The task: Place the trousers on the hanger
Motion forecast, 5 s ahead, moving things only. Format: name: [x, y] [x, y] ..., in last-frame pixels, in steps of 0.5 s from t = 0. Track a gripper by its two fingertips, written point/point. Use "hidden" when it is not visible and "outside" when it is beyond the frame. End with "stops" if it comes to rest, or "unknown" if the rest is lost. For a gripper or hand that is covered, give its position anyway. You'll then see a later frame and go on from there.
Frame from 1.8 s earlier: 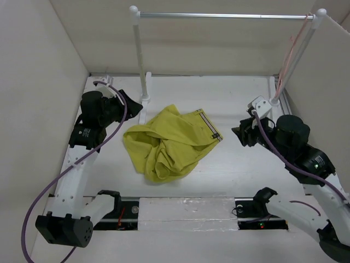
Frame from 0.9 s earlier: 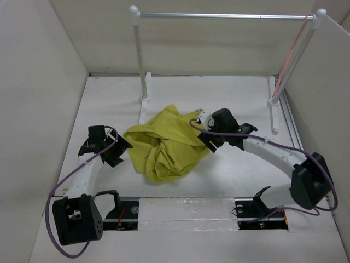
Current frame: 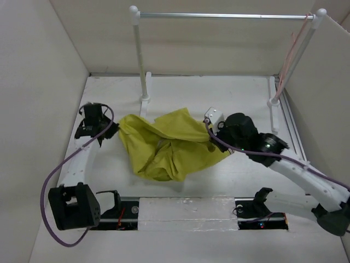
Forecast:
yellow-green trousers: [171, 145] [173, 140] [175, 135] [178, 134] [178, 134] [178, 134] [178, 134] [179, 134] [182, 129] [187, 126] [185, 128]
robot's left gripper: [117, 129]/[118, 127] [83, 102]/[84, 101] [97, 93]/[114, 81] [106, 148]/[120, 136] [124, 157]/[137, 146] [117, 150]/[130, 139] [111, 140]/[124, 129] [118, 139]/[119, 138] [110, 110]/[112, 109] [114, 86]/[115, 85] [121, 108]/[131, 103]
robot's right gripper: [211, 138]/[211, 138] [244, 111]/[244, 111] [234, 108]/[248, 103] [206, 166]/[213, 157] [193, 184]/[198, 172] [207, 186]/[207, 186] [181, 171]/[187, 157] [138, 170]/[142, 156] [149, 152]/[149, 152] [192, 157]/[192, 157] [208, 157]/[208, 157]

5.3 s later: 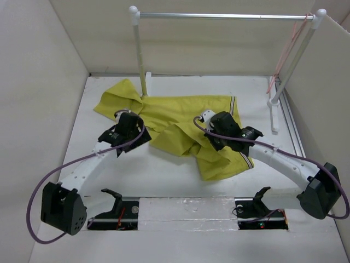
yellow-green trousers: [184, 127] [184, 127] [183, 127] [181, 131] [176, 137] [173, 138] [174, 139] [198, 147] [219, 155] stops
robot's left gripper: [135, 145]/[149, 138] [153, 150]/[163, 142] [151, 116]/[152, 116] [105, 125]/[107, 124] [71, 122]/[86, 105] [131, 116]/[144, 110] [147, 125]/[160, 121] [147, 127]/[161, 125] [135, 127]/[151, 121] [112, 130]/[121, 116] [122, 116]/[129, 102]
robot's right gripper: [212, 142]/[212, 142] [211, 144]/[211, 144] [215, 139]/[215, 139] [184, 174]/[185, 170] [216, 142]/[216, 142] [245, 152]/[259, 152] [237, 155]/[238, 155] [282, 140]/[282, 140] [282, 152]/[293, 156] [206, 148]/[208, 146] [192, 155]/[196, 149]

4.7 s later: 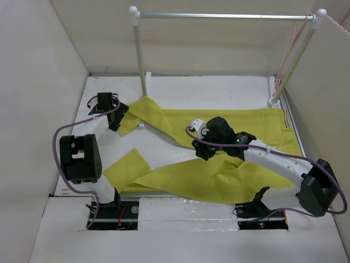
robot's left gripper: [119, 124]/[127, 110] [122, 109]/[128, 96] [128, 94]/[128, 93] [101, 94]/[102, 92] [94, 142]/[101, 126] [102, 117]/[112, 106] [104, 113]/[106, 112] [86, 114]/[87, 113] [140, 108]/[147, 104] [117, 95]/[125, 90] [104, 89]/[112, 82]
robot's right gripper: [196, 155]/[200, 149] [189, 159]/[193, 153] [187, 156]/[190, 150] [189, 152]/[193, 146] [198, 144]/[201, 141] [195, 152]/[198, 147] [193, 157]/[196, 151] [203, 148]/[209, 142] [236, 142]/[236, 142] [164, 164]/[166, 157] [136, 163]/[138, 158]

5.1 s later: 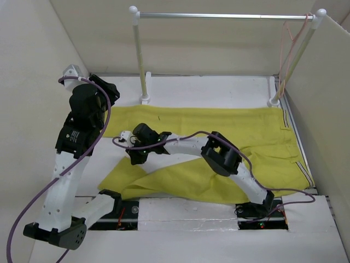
robot's left gripper: [105, 91]/[113, 85] [95, 81]/[104, 74] [91, 107]/[104, 96] [121, 145]/[133, 139] [123, 112]/[126, 111] [109, 98]/[114, 95] [112, 101]/[117, 98] [112, 104]/[117, 101] [102, 107]/[109, 102] stops
robot's right gripper: [132, 164]/[132, 164] [99, 144]/[99, 144] [127, 146]/[128, 144] [179, 156]/[181, 150] [160, 166]/[161, 164] [126, 175]/[126, 167] [113, 176]/[113, 170] [111, 168]/[111, 168] [123, 151]/[124, 146] [134, 160]/[133, 151] [130, 158]/[128, 151]

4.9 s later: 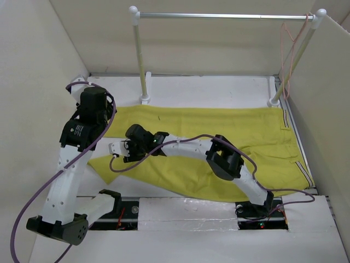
robot's left gripper: [102, 110]/[109, 105] [103, 108]/[110, 104] [104, 107]/[111, 103] [106, 106]/[112, 101] [106, 105]/[112, 101] [107, 106]/[113, 102] [107, 106]/[113, 103] [103, 112]/[109, 108] [95, 154]/[99, 147] [98, 160]/[102, 152] [97, 151]/[99, 148]
robot's right gripper: [132, 158]/[130, 150] [130, 164]/[127, 157] [130, 162]/[128, 157] [131, 165]/[129, 158] [132, 167]/[130, 161] [131, 163]/[131, 163] [130, 154]/[130, 154] [130, 126]/[135, 120] [165, 143]/[165, 143] [182, 153]/[183, 150] [187, 153]/[188, 149]

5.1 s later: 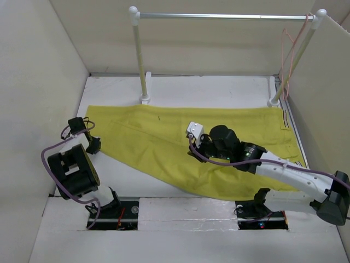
yellow-green trousers: [211, 148] [211, 147] [211, 145] [208, 148] [207, 149] [207, 149] [207, 148] [204, 140] [200, 130] [199, 125] [198, 125]
robot's left gripper: [97, 150]/[98, 148] [91, 146]/[92, 145] [66, 135]/[67, 133] [89, 126]/[90, 125] [88, 124]/[90, 122] [88, 125]/[90, 124] [86, 129]/[88, 127] [89, 126]/[91, 125] [75, 120]/[76, 119] [76, 108]/[77, 108] [81, 108]/[95, 101]
robot's right gripper: [187, 152]/[189, 149] [194, 151]/[196, 147] [213, 155]/[218, 149] [254, 144]/[254, 144] [294, 172]/[299, 176] [301, 188]/[304, 193] [302, 188]/[302, 188] [311, 144]/[311, 144] [305, 114]/[305, 114] [290, 98]/[290, 98] [284, 106]/[292, 109]

